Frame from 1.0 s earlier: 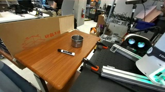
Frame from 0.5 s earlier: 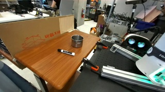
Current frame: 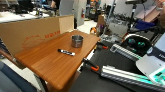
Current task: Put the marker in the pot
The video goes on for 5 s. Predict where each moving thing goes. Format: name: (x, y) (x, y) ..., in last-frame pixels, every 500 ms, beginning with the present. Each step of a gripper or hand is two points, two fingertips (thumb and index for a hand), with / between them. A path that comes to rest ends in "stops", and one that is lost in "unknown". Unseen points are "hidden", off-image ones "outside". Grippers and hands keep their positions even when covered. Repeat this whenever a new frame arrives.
black and white marker: (66, 52) (66, 52) (66, 52) (66, 52) (66, 52) (66, 52) (66, 52) (66, 52) (66, 51) (64, 50) (58, 42)
robot gripper: outside outside outside (55, 33)/(68, 30) (56, 44)/(67, 38) (58, 50)/(68, 43) (60, 56)/(69, 47) (61, 55)/(66, 50) (63, 52)/(65, 50) (60, 50)/(62, 48) (54, 41)/(56, 39)
human hand: (159, 1)/(156, 3) (157, 9)/(154, 11) (156, 17)/(152, 19) (154, 25)/(150, 27) (153, 31)/(150, 32) (153, 33)/(150, 35) (153, 36)/(149, 37) (154, 36)/(149, 37) (154, 35)/(149, 36) (153, 30)/(150, 32) (156, 21)/(151, 22)

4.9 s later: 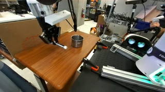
black and white marker: (59, 45) (56, 33) (65, 30) (71, 30) (74, 33) (76, 36) (77, 37) stops
robot gripper: (55, 44)/(57, 42) (52, 31)/(54, 29) (61, 28)/(63, 27) (68, 28)/(70, 27) (72, 30)/(74, 30) (74, 33)/(76, 33) (73, 34)/(77, 33) (70, 33)/(77, 31) (66, 32)/(77, 29) (65, 28)/(77, 26) (65, 25)/(78, 23)
human hand: (155, 22)/(151, 24) (157, 16)/(154, 18) (160, 18)/(156, 20) (160, 19)/(157, 21) (161, 22)/(158, 23) (163, 25)/(160, 27) (163, 25)/(159, 27) (161, 20)/(158, 22) (159, 15)/(156, 17) outside outside

